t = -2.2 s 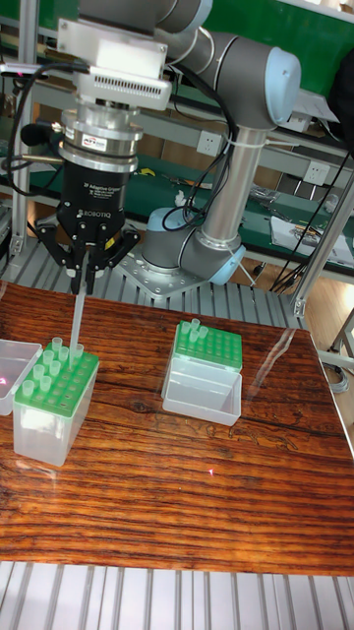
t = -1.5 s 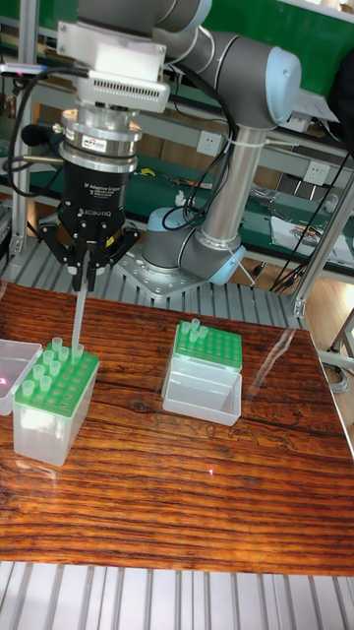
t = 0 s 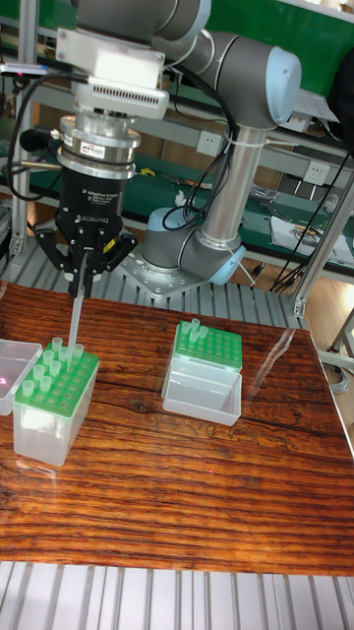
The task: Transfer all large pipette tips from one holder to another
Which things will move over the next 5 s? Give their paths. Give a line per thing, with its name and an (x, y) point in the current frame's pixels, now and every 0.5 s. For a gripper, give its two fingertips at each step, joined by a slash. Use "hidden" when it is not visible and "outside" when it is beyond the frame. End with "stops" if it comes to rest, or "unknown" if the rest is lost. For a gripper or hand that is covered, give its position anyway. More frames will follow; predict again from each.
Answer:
clear large pipette tip: (74, 329) (76, 332) (76, 344) (71, 371) (67, 392) stops
black two-finger gripper: (73, 296)/(87, 297) (74, 299)/(88, 299) (79, 301)/(94, 301) (88, 299)/(107, 299) (108, 299)/(130, 299) (174, 304)/(191, 305) (177, 316)/(193, 317) (181, 328)/(196, 329) (186, 332)/(203, 334) (194, 332)/(212, 334) (191, 334)/(209, 337)

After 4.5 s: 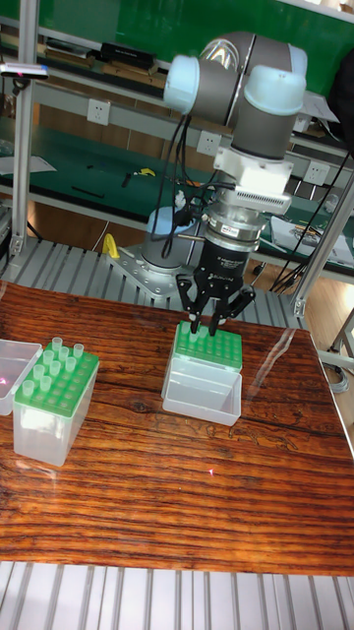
clear large pipette tip: (188, 360) (188, 360) (188, 360) (188, 360) (188, 360) (188, 360) (188, 360) (187, 360) (187, 360) (187, 358) (191, 343)
black two-finger gripper: (194, 332)/(212, 334) (191, 334)/(209, 337) (188, 336)/(206, 339) (185, 338)/(203, 342) (185, 338)/(202, 341) (185, 338)/(202, 341) (185, 338)/(201, 340) (186, 337)/(200, 340) (187, 337)/(198, 339) (189, 334)/(199, 336) (193, 320)/(204, 322)

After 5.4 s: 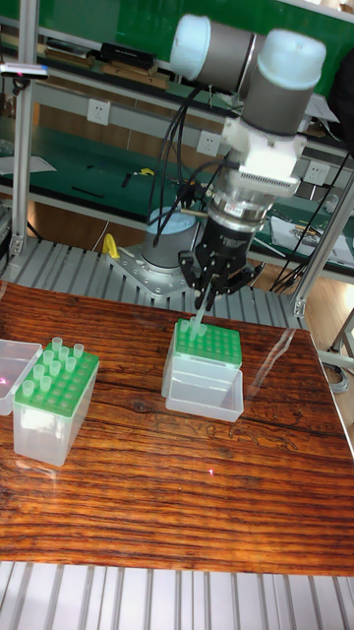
clear large pipette tip: (194, 332) (196, 320) (198, 306) (198, 295) (191, 288) (180, 282) (164, 278) (147, 274) (134, 277) (120, 280) (114, 292)
black two-finger gripper: (197, 308)/(209, 310) (199, 294)/(210, 296) (201, 277)/(212, 279) (200, 265)/(212, 267) (192, 258)/(204, 260) (181, 251)/(192, 253) (165, 246)/(177, 248) (149, 241)/(161, 244) (136, 243)/(148, 245) (122, 244)/(134, 247) (113, 256)/(127, 258)

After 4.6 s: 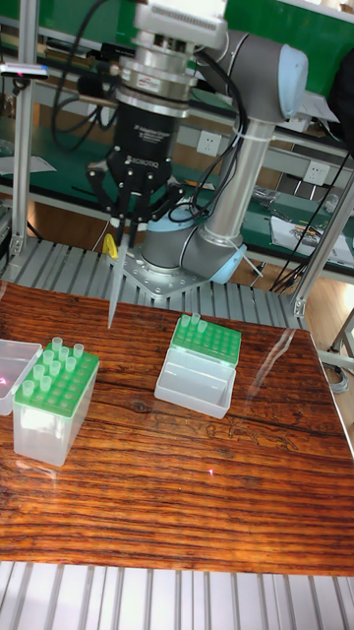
clear large pipette tip: (118, 280) (113, 295) (114, 293) (99, 301) (87, 313) (77, 325) (67, 334) (65, 333) (65, 336) (64, 338) (63, 339)
black two-finger gripper: (119, 245)/(132, 247) (112, 259)/(126, 260) (113, 259)/(127, 260) (96, 266)/(110, 267) (83, 278)/(98, 279) (72, 291)/(86, 291) (62, 301)/(77, 301) (60, 300)/(74, 300) (59, 303)/(74, 304) (58, 306)/(73, 306) (57, 307)/(72, 307)

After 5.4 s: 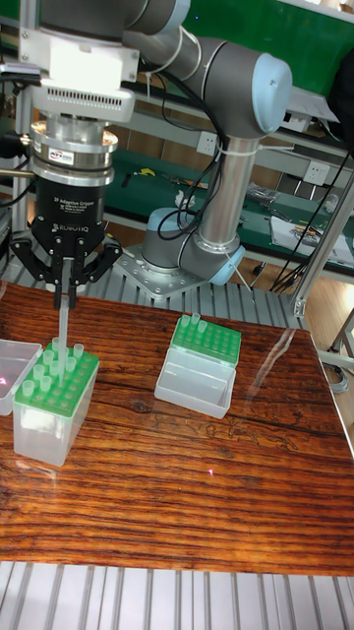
clear large pipette tip: (63, 340) (63, 340) (64, 341) (64, 342) (60, 393) (59, 406) stops
black two-finger gripper: (57, 308)/(72, 308) (58, 309)/(72, 309) (58, 309)/(73, 309) (59, 310)/(74, 310) (56, 310)/(78, 311) (79, 307)/(101, 308) (118, 302)/(136, 303) (151, 297)/(166, 298) (156, 294)/(169, 295) (168, 302)/(182, 303) (180, 313)/(194, 315)

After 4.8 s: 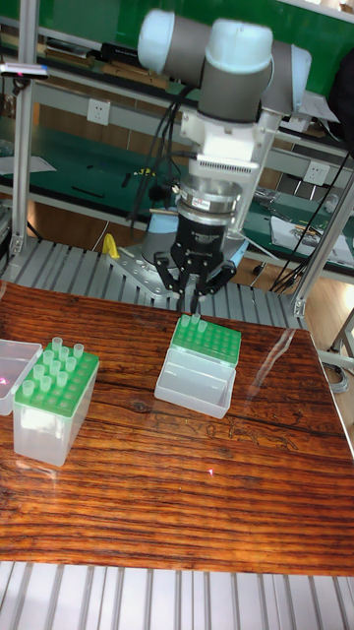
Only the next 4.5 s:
black two-finger gripper: (179, 311)/(193, 312) (181, 316)/(195, 318) (184, 318)/(196, 320) (185, 314)/(197, 315) (187, 310)/(198, 310) (190, 309)/(201, 309) (198, 313)/(209, 312) (200, 319)/(213, 317) (202, 325)/(215, 324) (200, 327)/(214, 325)

